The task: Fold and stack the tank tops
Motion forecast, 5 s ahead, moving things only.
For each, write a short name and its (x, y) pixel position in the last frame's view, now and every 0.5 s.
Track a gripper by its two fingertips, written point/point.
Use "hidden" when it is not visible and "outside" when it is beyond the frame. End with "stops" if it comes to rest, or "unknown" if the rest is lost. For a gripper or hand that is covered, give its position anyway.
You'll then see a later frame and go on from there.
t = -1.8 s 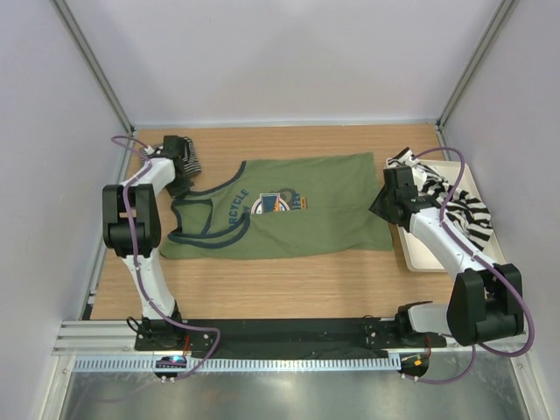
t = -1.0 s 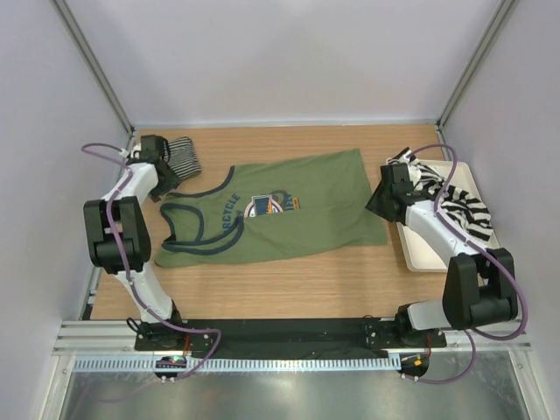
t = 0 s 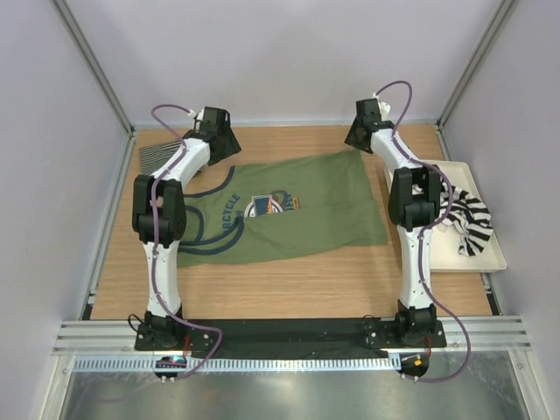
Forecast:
green tank top with navy trim: (280, 210) (280, 210) (280, 210) (280, 210) (280, 210) (280, 208) (279, 213) (277, 221) (277, 224) stops
robot's left gripper: (219, 160)/(236, 151) (224, 162)/(241, 154) (229, 163)/(245, 156) (232, 167)/(241, 162) (235, 167)/(235, 167) (230, 164)/(231, 164) (232, 171)/(233, 171) (232, 197)/(232, 197) (234, 198)/(235, 198) (237, 222)/(237, 222) (228, 231)/(240, 230)
robot's right gripper: (352, 143)/(364, 148) (354, 149)/(362, 152) (357, 150)/(357, 150) (357, 150)/(357, 150) (357, 150)/(357, 150) (360, 143)/(360, 143) (366, 154)/(366, 154) (375, 176)/(375, 176) (381, 185)/(381, 185) (384, 207)/(384, 207) (384, 209)/(393, 216)

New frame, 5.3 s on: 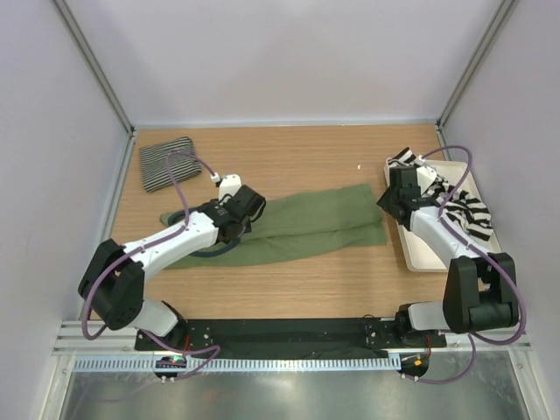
green tank top with navy trim: (277, 228) (277, 229) (277, 231) (276, 233) (275, 234) (285, 236) (295, 228) (297, 225) (297, 225) (297, 224) (298, 219)
robot's left gripper: (225, 226)/(240, 224) (233, 228)/(241, 227) (217, 234)/(229, 230) (186, 259)/(206, 243) (185, 262)/(201, 242) (222, 200)/(236, 186) (290, 158)/(306, 149) (256, 142)/(277, 132) (254, 160)/(275, 151) (262, 186)/(277, 180) (279, 168)/(280, 168)
robot's right gripper: (386, 202)/(396, 209) (381, 216)/(383, 217) (386, 212)/(391, 215) (359, 206)/(365, 208) (359, 220)/(365, 222) (342, 258)/(349, 258) (300, 283)/(308, 281) (294, 251)/(309, 250) (323, 196)/(334, 201) (324, 178)/(334, 184) (321, 161)/(322, 162)

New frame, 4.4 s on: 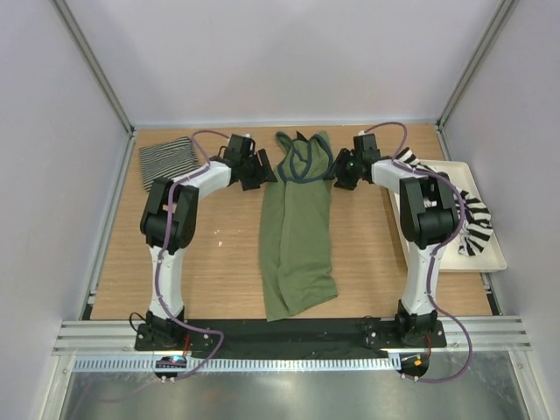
green tank top with navy trim: (297, 225) (298, 220) (299, 215) (300, 211) (300, 211) (300, 211) (300, 212) (298, 206) (298, 188) (299, 182) (299, 179)
robot's left gripper: (261, 186)/(276, 180) (279, 170)/(280, 170) (257, 176)/(275, 167) (245, 231)/(265, 227) (249, 285)/(265, 282) (261, 285)/(271, 282) (264, 295)/(264, 295) (264, 276)/(264, 276) (262, 211)/(262, 211) (265, 184)/(265, 184) (269, 169)/(269, 169)
robot's right gripper: (324, 179)/(334, 185) (322, 162)/(322, 163) (324, 168)/(338, 174) (326, 234)/(340, 237) (327, 284)/(338, 286) (331, 291)/(334, 291) (334, 292)/(335, 292) (332, 264)/(332, 264) (331, 205)/(331, 205) (329, 177)/(329, 177) (329, 167)/(329, 167)

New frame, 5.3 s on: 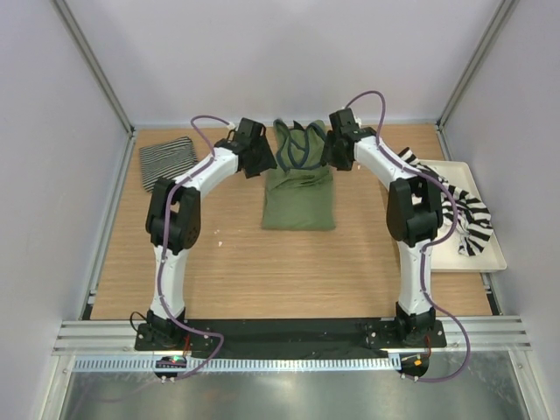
green tank top with navy trim: (299, 178) (299, 178) (299, 178) (299, 183) (295, 200) (287, 218) stops
robot's left gripper: (261, 173)/(275, 166) (249, 200)/(264, 193) (262, 219)/(275, 213) (266, 228)/(266, 228) (261, 247)/(261, 247) (251, 276)/(251, 276) stops
robot's right gripper: (324, 165)/(338, 168) (331, 185)/(345, 189) (323, 219)/(333, 222) (326, 227)/(326, 227) (331, 245)/(337, 247) (316, 245)/(319, 245) (282, 245)/(282, 245) (276, 221)/(276, 221) (285, 193)/(293, 196) (314, 257)/(331, 259) (284, 192)/(296, 192)

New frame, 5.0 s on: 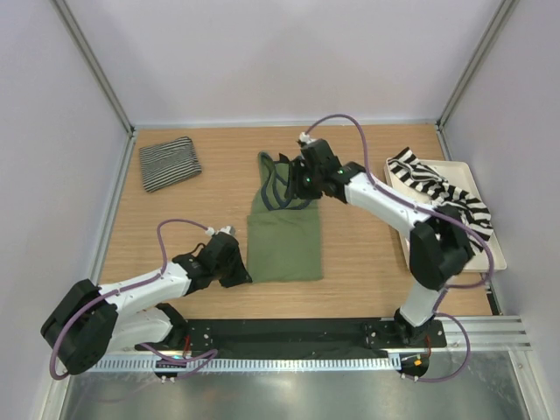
robot's left gripper: (250, 279)/(250, 279) (252, 280)/(252, 280) (253, 281)/(253, 281) (255, 287)/(255, 287) (256, 289)/(256, 289) (257, 289)/(257, 289) (256, 289)/(257, 289) (255, 289)/(256, 289) (251, 289)/(251, 289) (247, 291)/(248, 291) (247, 292)/(247, 292)
robot's right gripper: (287, 196)/(299, 196) (260, 170)/(271, 169) (262, 169)/(273, 169) (258, 165)/(263, 165) (252, 155)/(254, 156) (246, 155)/(257, 160) (252, 154)/(265, 159) (262, 160)/(277, 165) (299, 197)/(314, 199) (312, 277)/(325, 276) (315, 292)/(318, 291)

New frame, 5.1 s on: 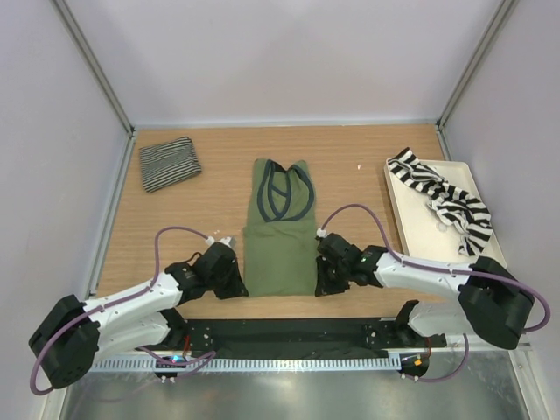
green tank top with navy trim: (281, 230) (283, 232) (286, 237) (290, 241) (291, 235) (295, 229) (294, 217) (291, 203) (288, 199) (288, 199) (288, 205)
robot's left gripper: (247, 293)/(247, 293) (252, 283)/(252, 283) (254, 279)/(254, 279) (255, 280)/(256, 280) (262, 258)/(262, 258) (261, 230)/(261, 229) (254, 204)/(254, 204) (247, 189)/(247, 189) (231, 191)/(236, 176) (236, 200)/(246, 187) (235, 205)/(247, 193)
robot's right gripper: (317, 294)/(318, 294) (319, 285)/(319, 285) (324, 276)/(324, 276) (330, 266)/(330, 266) (330, 237)/(330, 237) (329, 205)/(329, 205) (317, 175)/(317, 175) (298, 154)/(298, 154) (287, 159)/(302, 161) (309, 181)/(327, 184) (305, 214)/(322, 217)

